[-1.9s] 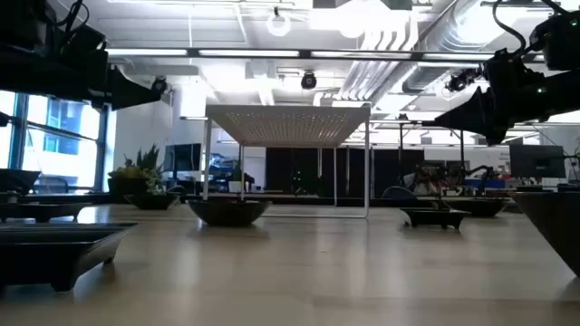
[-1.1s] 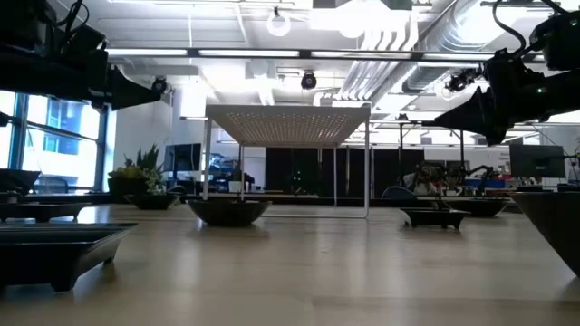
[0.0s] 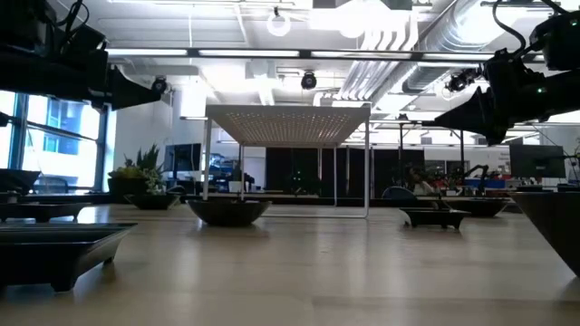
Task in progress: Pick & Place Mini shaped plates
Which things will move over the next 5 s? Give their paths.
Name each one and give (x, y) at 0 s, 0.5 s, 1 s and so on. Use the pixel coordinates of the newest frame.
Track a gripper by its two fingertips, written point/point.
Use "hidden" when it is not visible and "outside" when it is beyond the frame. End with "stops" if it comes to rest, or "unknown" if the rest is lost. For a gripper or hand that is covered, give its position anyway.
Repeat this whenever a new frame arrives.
robot's left gripper: (160, 103)/(160, 103) (161, 90)/(161, 90) (161, 72)/(161, 72) (161, 75)/(161, 75) (160, 81)/(160, 81) (158, 96)/(158, 96) (157, 103)/(157, 103) stops
robot's right gripper: (436, 125)/(437, 125) (436, 125)/(437, 125) (437, 125)/(437, 125) (435, 107)/(436, 108) (439, 101)/(440, 101) (477, 145)/(479, 148) (552, 173)/(544, 180) (569, 167)/(551, 173) outside (574, 191)/(554, 194) outside/(578, 204)

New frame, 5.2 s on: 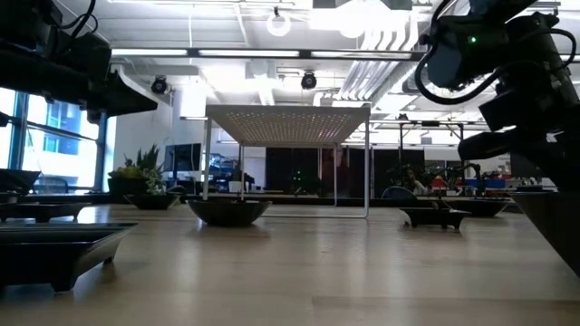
small black square dish: hidden hidden (450, 79) (346, 64) (298, 88) hidden hidden hidden hidden hidden hidden
robot's right gripper: outside (540, 181)/(540, 182) (436, 90)/(436, 90) (332, 51)/(332, 51) (307, 107)/(307, 107) (303, 119)/(304, 119) (296, 113)/(298, 116) (321, 102)/(322, 102) (321, 111)/(321, 111) (319, 120)/(320, 120) (319, 123)/(319, 123)

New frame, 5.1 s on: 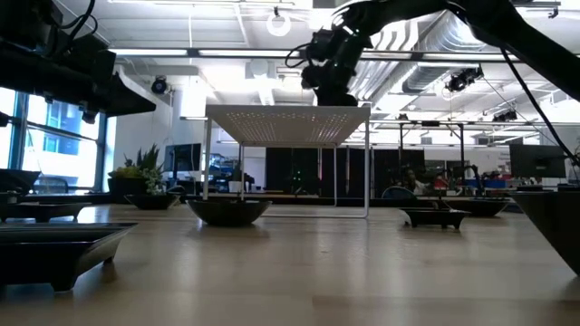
robot's left gripper: (154, 110)/(154, 110) (154, 110)/(154, 110) (155, 107)/(155, 107) (155, 106)/(155, 106) (152, 109)/(152, 109) (155, 122)/(155, 122) (160, 138)/(160, 138) (166, 131)/(166, 131) stops
robot's right gripper: (317, 123)/(317, 123) (301, 130)/(301, 130) (296, 106)/(296, 106) (262, 73)/(262, 73) (248, 60)/(248, 60) (247, 52)/(247, 52) (330, 50)/(330, 50) (393, 87)/(394, 90) (445, 159)/(445, 170) (438, 207)/(437, 213) (434, 214)/(434, 215)

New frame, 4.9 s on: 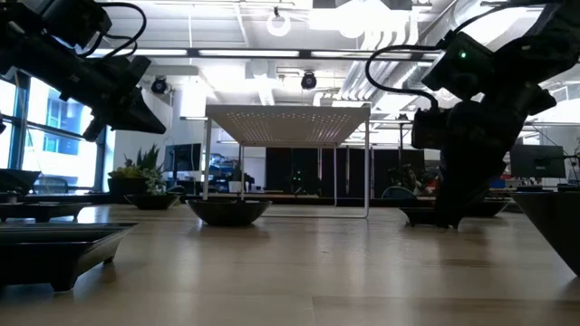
black footed rectangular plate: (433, 217) (422, 170) (381, 39) hidden hidden hidden hidden hidden hidden hidden hidden
robot's left gripper: (165, 129)/(165, 129) (165, 129)/(165, 129) (165, 129)/(165, 129) (165, 129)/(165, 129) (165, 129)/(165, 129) (162, 134)/(162, 134) (161, 134)/(161, 134) (161, 134)/(161, 134) (161, 134)/(161, 134) (144, 148)/(144, 148) (119, 184)/(136, 179)
robot's right gripper: (436, 218)/(436, 220) (432, 167)/(432, 168) (377, 51)/(377, 53) (308, 90)/(308, 91) (298, 116)/(298, 116) (294, 116)/(294, 116) (291, 112)/(291, 113) (287, 121)/(287, 121) (285, 110)/(285, 111) (301, 53)/(301, 54) (310, 51)/(310, 51)

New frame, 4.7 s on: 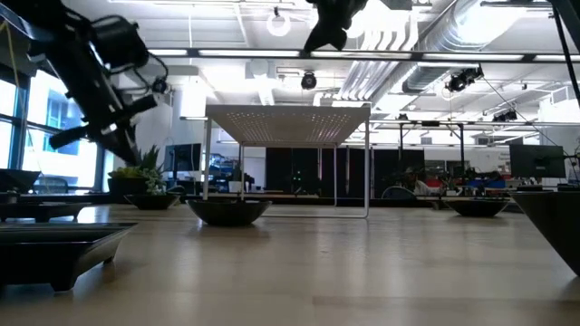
black shallow oval plate: (152, 201) (152, 201) (152, 201) (157, 200) (171, 139) (197, 53) (251, 64) (274, 85) (286, 99) (291, 101) (293, 101)
robot's left gripper: (136, 165)/(138, 164) (121, 188)/(140, 182) (129, 199)/(142, 195) (136, 196)/(136, 196) (155, 131)/(155, 131) (189, 60)/(189, 60) (245, 70)/(245, 70) (258, 103)/(258, 103) (271, 103)/(271, 103) (275, 105)/(278, 101) (266, 57)/(267, 55)
robot's right gripper: (306, 50)/(306, 50) (309, 49)/(309, 50) (307, 49)/(307, 49) (308, 49)/(308, 49) (330, 26)/(330, 26) outside (366, 4)/(366, 4) (368, 4)/(367, 4) (367, 4)/(367, 4) (366, 3)/(366, 3) (373, 2)/(373, 2)

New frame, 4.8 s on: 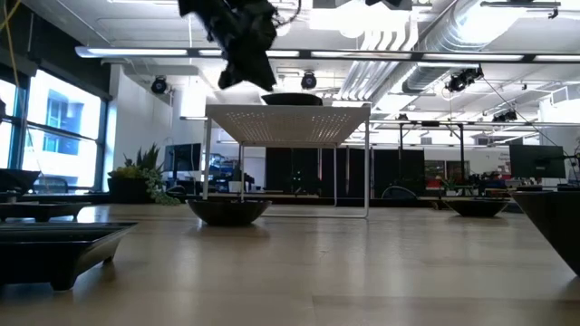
robot's left gripper: (270, 88)/(273, 84) (248, 43)/(248, 43) (214, 72)/(214, 72) stops
robot's right gripper: (367, 4)/(367, 4) outside (329, 46)/(330, 48) (312, 81)/(315, 89) (315, 103)/(317, 108) (313, 110)/(314, 114) (311, 106)/(313, 110) (312, 100)/(313, 102) (302, 78)/(303, 81) (310, 111)/(310, 111) (302, 122)/(303, 123)

